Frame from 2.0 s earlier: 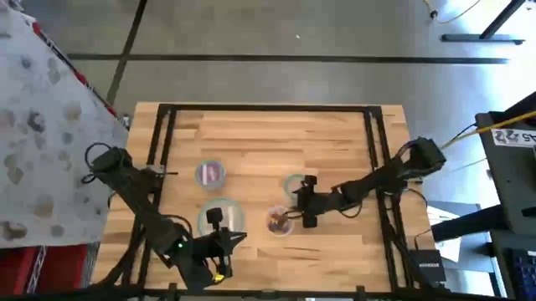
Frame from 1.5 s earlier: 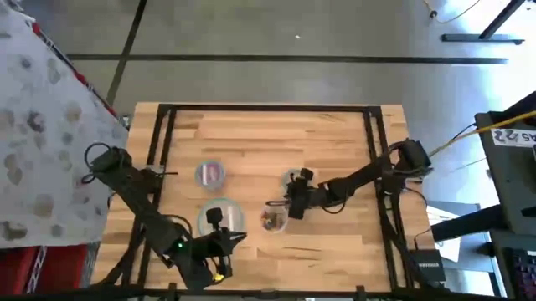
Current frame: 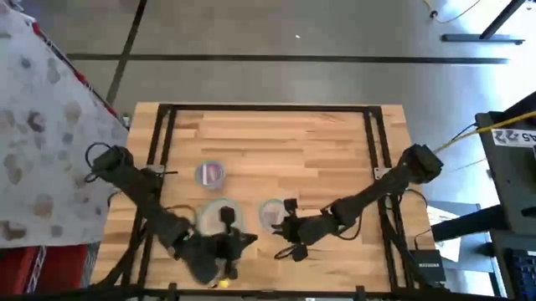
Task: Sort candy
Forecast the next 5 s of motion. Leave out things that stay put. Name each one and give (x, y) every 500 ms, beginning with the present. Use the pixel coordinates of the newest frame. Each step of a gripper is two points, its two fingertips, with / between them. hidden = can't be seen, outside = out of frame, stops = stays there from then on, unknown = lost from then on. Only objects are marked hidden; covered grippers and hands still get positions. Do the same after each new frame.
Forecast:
robot's left gripper: (259, 233)/(259, 234) (274, 221)/(274, 221) (274, 222)/(274, 222) (273, 224)/(273, 224) (272, 224)/(272, 224) (270, 229)/(270, 229) (270, 230)/(270, 230) (270, 230)/(270, 230) (271, 228)/(271, 228) stops
robot's right gripper: (273, 231)/(273, 230) (272, 233)/(271, 232) (275, 235)/(274, 233) (274, 239)/(274, 237) (273, 240)/(272, 238) (273, 242)/(272, 241) (274, 243)/(273, 241) (280, 247)/(277, 237) (275, 250)/(275, 249) (275, 232)/(275, 232) (278, 216)/(278, 216)

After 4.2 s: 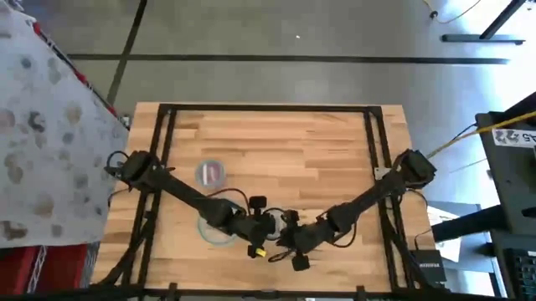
small teal-rimmed lid: (274, 224) (276, 215) (260, 222) (250, 219) (247, 211) (248, 208) (263, 214) (271, 216) (273, 217) (275, 219) (277, 221)
small clear tub of brown candy: (274, 224) (275, 216) (260, 223) (250, 220) (247, 213) (248, 209) (263, 215) (271, 217) (273, 218) (275, 220) (276, 221)
large tub with teal lid: (220, 221) (220, 221) (207, 225) stops
robot's left gripper: (271, 227)/(271, 227) (270, 223)/(270, 223) (269, 224)/(269, 225) (263, 213)/(263, 213) (258, 205)/(258, 206) (239, 200)/(239, 201) (260, 210)/(260, 210) (271, 213)/(271, 213) (267, 217)/(267, 217) (272, 222)/(272, 222) (273, 220)/(273, 220)
robot's right gripper: (276, 243)/(276, 243) (276, 226)/(276, 226) (278, 223)/(278, 223) (277, 227)/(277, 227) (270, 236)/(270, 236) (273, 238)/(273, 238) (290, 245)/(290, 245) (277, 249)/(277, 249) (274, 233)/(274, 233) (296, 196)/(296, 196) (280, 244)/(280, 244)

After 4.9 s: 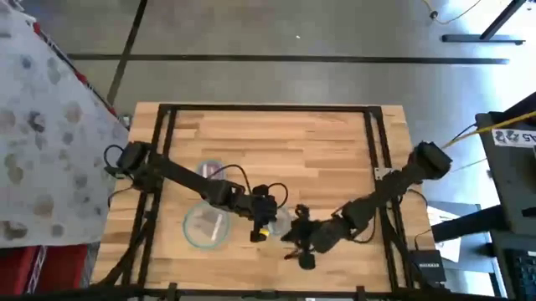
small teal-rimmed lid: (277, 222) (278, 218) (278, 214) (278, 222) (277, 221) (278, 215) (278, 217) (277, 219) (278, 216) (279, 212) (280, 196)
small clear tub of brown candy: (276, 222) (277, 218) (277, 215) (277, 222) (277, 221) (277, 217) (278, 218) (277, 220) (278, 217) (279, 213) (280, 198)
robot's left gripper: (273, 220)/(273, 220) (272, 218)/(272, 218) (272, 219)/(272, 219) (275, 223)/(275, 223) (275, 221)/(275, 221) (275, 218)/(275, 218) (274, 221)/(274, 221) (275, 220)/(275, 220) (274, 219)/(275, 219) (274, 217)/(274, 217) (276, 200)/(276, 200)
robot's right gripper: (281, 237)/(281, 237) (276, 234)/(276, 234) (278, 224)/(278, 224) (304, 194)/(304, 194) (281, 246)/(281, 246) (278, 228)/(278, 228) (302, 192)/(302, 192) (280, 247)/(280, 247) (272, 234)/(272, 234) (277, 225)/(277, 225) (299, 222)/(299, 222)

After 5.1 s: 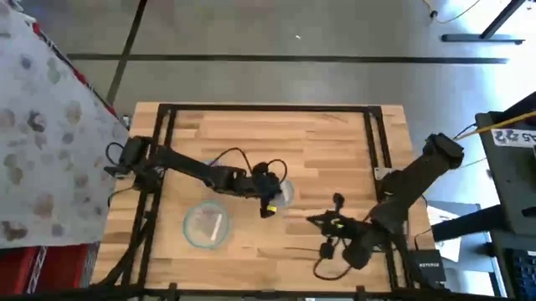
small teal-rimmed lid: (280, 193) (269, 185) stops
small clear tub of brown candy: (280, 195) (269, 186) stops
robot's left gripper: (279, 192)/(279, 192) (253, 167)/(253, 167) (222, 170)/(222, 170) (215, 179)/(215, 179) (208, 182)/(208, 182) (206, 179)/(206, 180) (208, 173)/(208, 173) stops
robot's right gripper: (305, 219)/(305, 219) (335, 194)/(335, 194) (342, 191)/(342, 191) (343, 193)/(343, 193) (341, 192)/(341, 192) (353, 208)/(353, 208) (340, 193)/(340, 193) (340, 193)/(340, 193) (349, 215)/(349, 215) (357, 223)/(357, 223) (335, 186)/(335, 186)

